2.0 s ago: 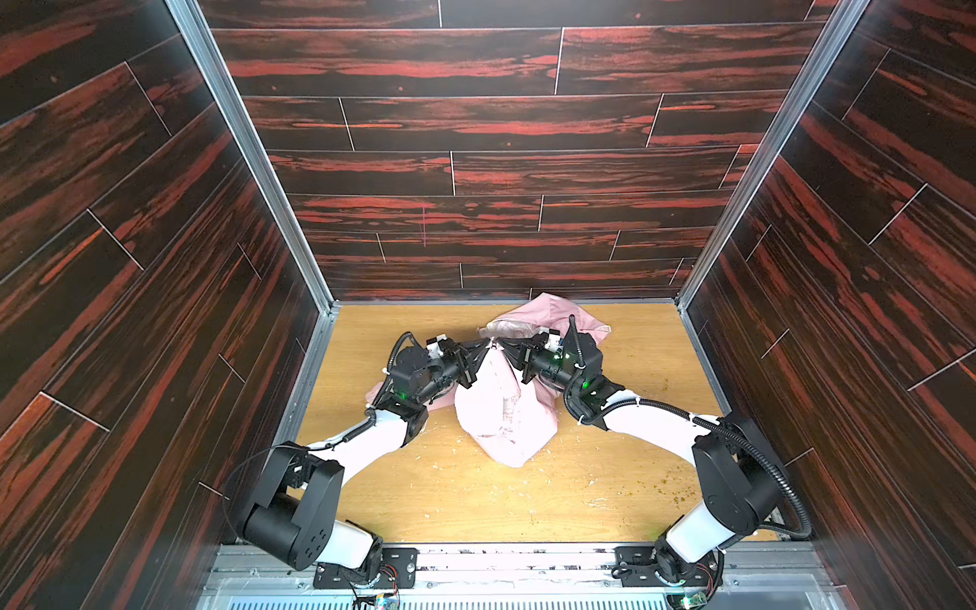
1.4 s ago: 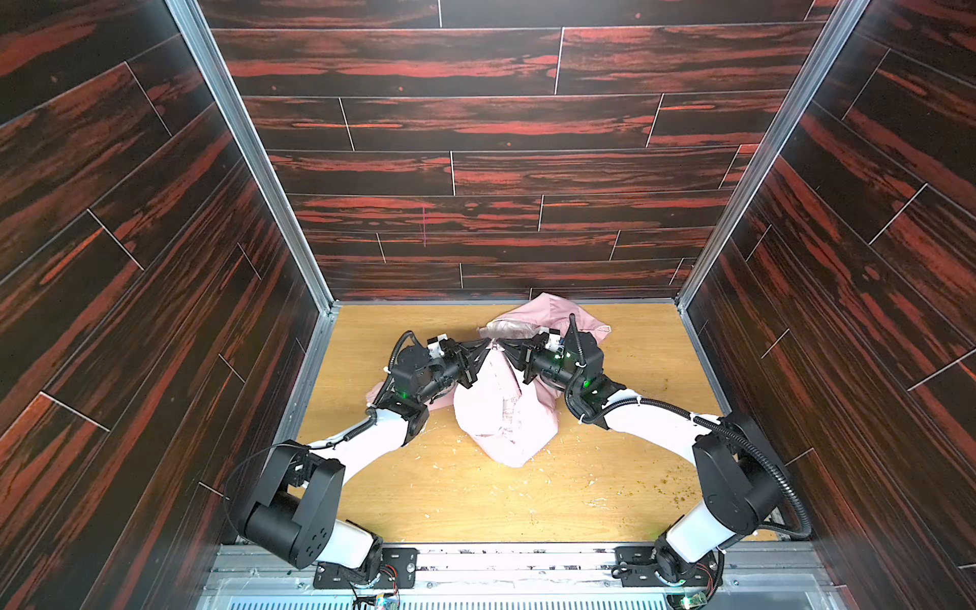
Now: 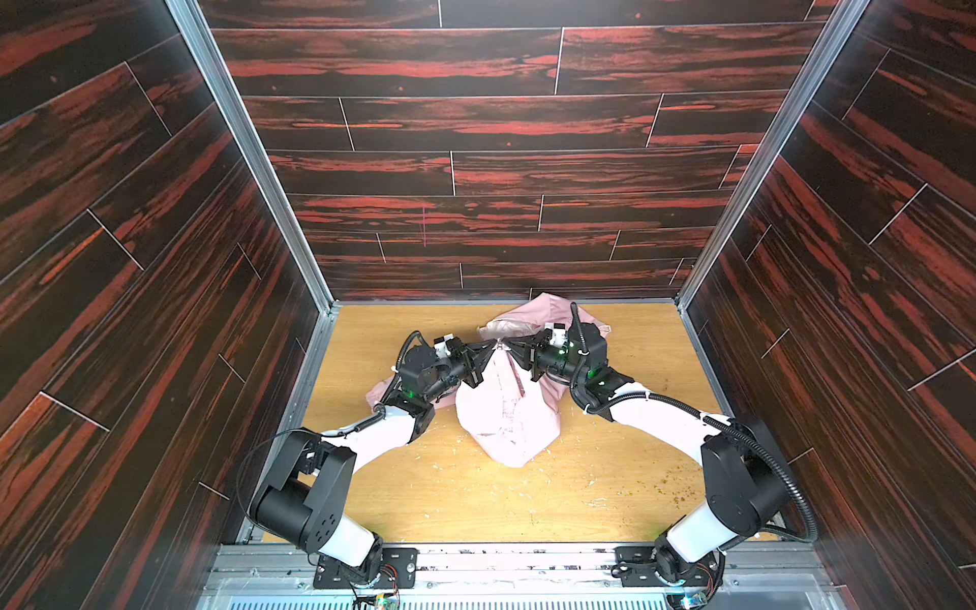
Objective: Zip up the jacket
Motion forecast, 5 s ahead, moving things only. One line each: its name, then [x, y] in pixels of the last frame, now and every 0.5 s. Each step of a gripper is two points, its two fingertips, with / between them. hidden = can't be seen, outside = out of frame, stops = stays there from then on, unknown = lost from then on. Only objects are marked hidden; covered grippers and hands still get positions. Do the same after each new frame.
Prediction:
left gripper: [497, 342]/[497, 345] [499, 339]/[499, 342] [500, 339]/[500, 342] [507, 328]/[507, 331] [512, 315]/[512, 318] [515, 307]/[515, 310] [517, 302]/[517, 305] [517, 294]/[517, 297] [516, 290]/[516, 293] [517, 290]/[517, 293] [515, 308]/[515, 312]
right gripper: [503, 339]/[505, 345] [505, 337]/[506, 343] [506, 339]/[509, 345] [513, 330]/[514, 333] [516, 315]/[517, 319] [518, 306]/[519, 310] [522, 301]/[522, 305] [517, 305]/[517, 310] [516, 312]/[516, 317] [522, 315]/[522, 322] [544, 317]/[546, 328]

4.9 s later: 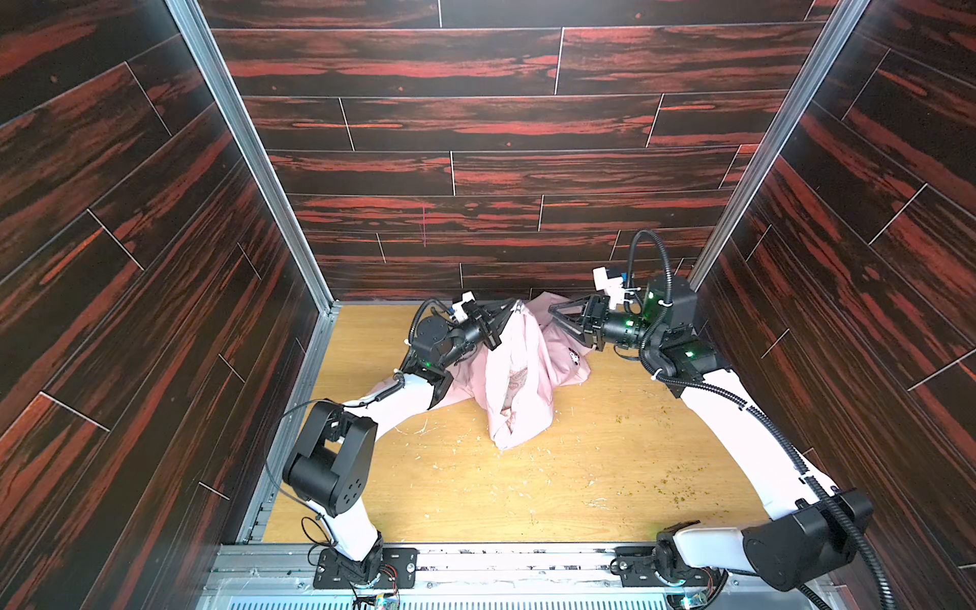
left gripper: [517, 300]/[517, 303] [509, 331]/[509, 334] [502, 358]/[502, 361] [500, 364]/[500, 368] [501, 364]/[501, 368] [502, 364]/[502, 368] [502, 364]/[502, 368] [503, 364]/[503, 368] stops
right gripper: [549, 307]/[551, 317] [528, 345]/[532, 359] [513, 367]/[518, 380] [510, 363]/[515, 374] [508, 369]/[512, 382] [505, 380]/[507, 398] [511, 359]/[512, 371] [511, 356]/[513, 362] [520, 375]/[524, 390] [522, 374]/[526, 392] [518, 367]/[520, 378]

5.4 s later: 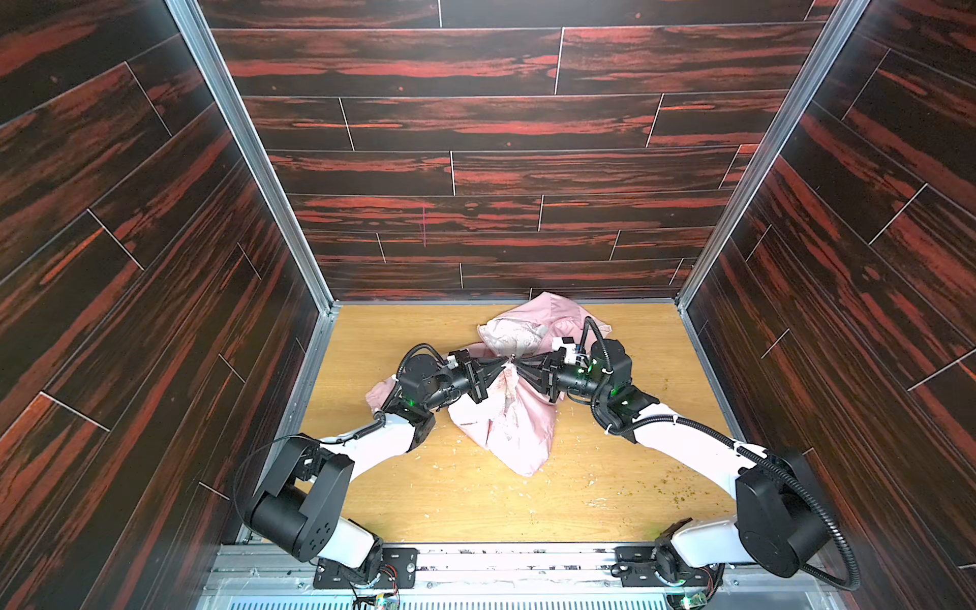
left gripper: [506, 358]/[506, 361] [506, 359]/[506, 362] [505, 359]/[505, 362] [505, 360]/[505, 363] [504, 353]/[504, 356] [503, 345]/[503, 348] [501, 337]/[501, 340] [499, 324]/[499, 327] [499, 317]/[499, 320] [501, 314]/[501, 317] [506, 313]/[506, 316]
right gripper: [514, 360]/[515, 366] [512, 360]/[514, 365] [511, 361]/[512, 365] [509, 361]/[511, 364] [508, 356]/[510, 360] [507, 351]/[509, 354] [505, 344]/[507, 347] [502, 330]/[504, 334] [501, 323]/[502, 328] [503, 320]/[504, 325] [508, 319]/[510, 324]

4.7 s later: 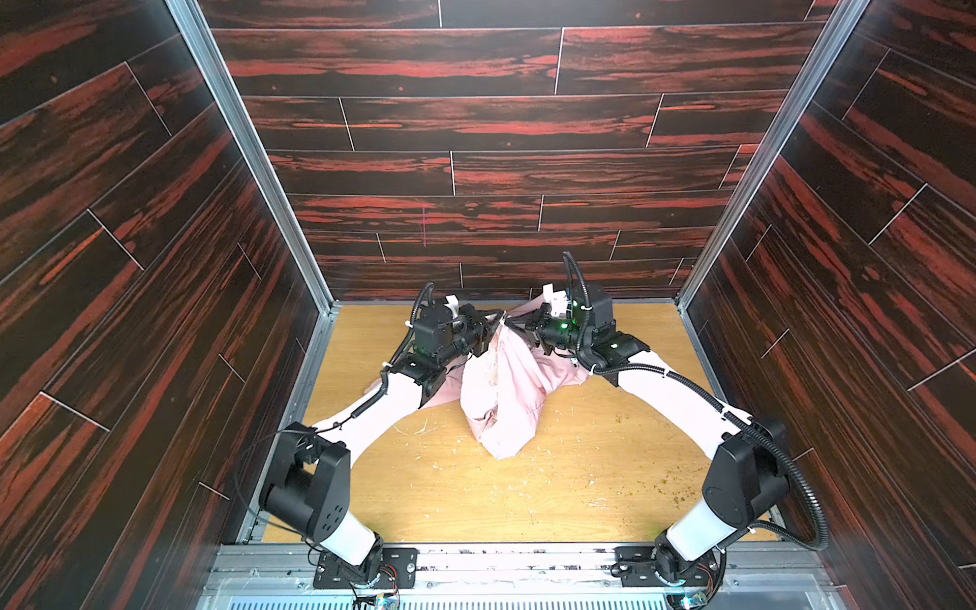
left gripper: [503, 313]/[503, 316] [509, 313]/[509, 316] [511, 313]/[511, 316] [506, 307]/[506, 310] [502, 329]/[502, 332] [494, 374]/[494, 377] [485, 404]/[485, 407] [483, 414]/[483, 417] [490, 425]/[490, 428] [474, 422]/[474, 425] [465, 406]/[465, 409]
right gripper: [505, 319]/[506, 323] [512, 320]/[513, 324] [514, 320]/[515, 325] [534, 334]/[540, 344] [538, 332]/[545, 348] [521, 348]/[528, 364] [513, 363]/[522, 379] [512, 366]/[522, 381] [512, 369]/[520, 384] [504, 368]/[515, 380] [525, 361]/[539, 374]

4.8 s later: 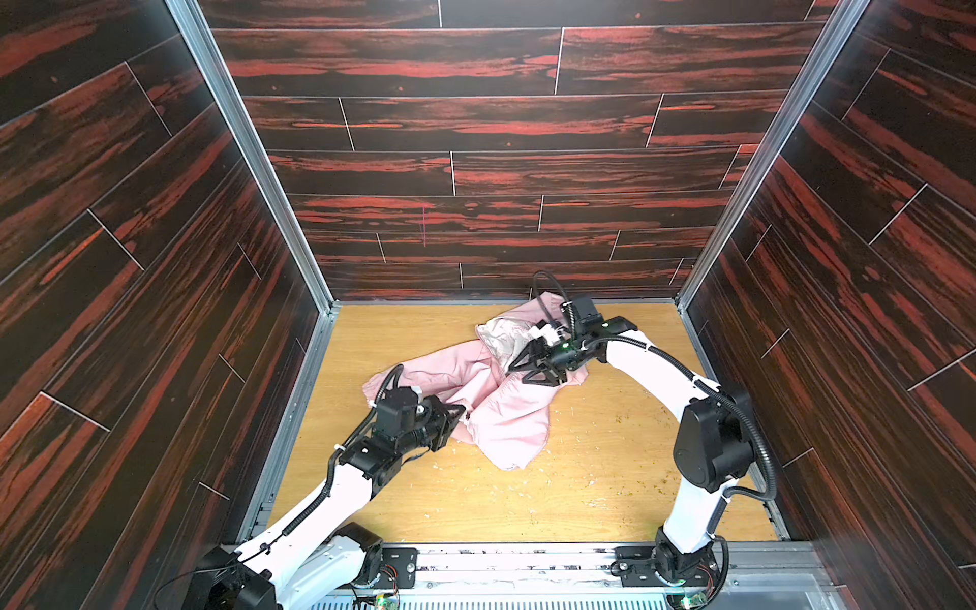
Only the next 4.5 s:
pink jacket: [497, 378] [497, 378] [497, 378] [498, 386] [522, 395] [549, 404] stops
left gripper: [465, 406]/[465, 409] [464, 406]/[464, 409] [462, 406]/[462, 409] [451, 402]/[451, 405] [465, 387]/[465, 390] [483, 371]/[483, 374] [482, 371]/[482, 374] [482, 374]/[482, 377] stops
right gripper: [508, 368]/[522, 380] [550, 352]/[565, 365] [558, 345]/[574, 360] [565, 367]/[576, 380] [586, 383]/[599, 397] [610, 396]/[625, 413] [614, 345]/[629, 362] [572, 338]/[587, 349] [542, 339]/[558, 347] [537, 343]/[554, 350]

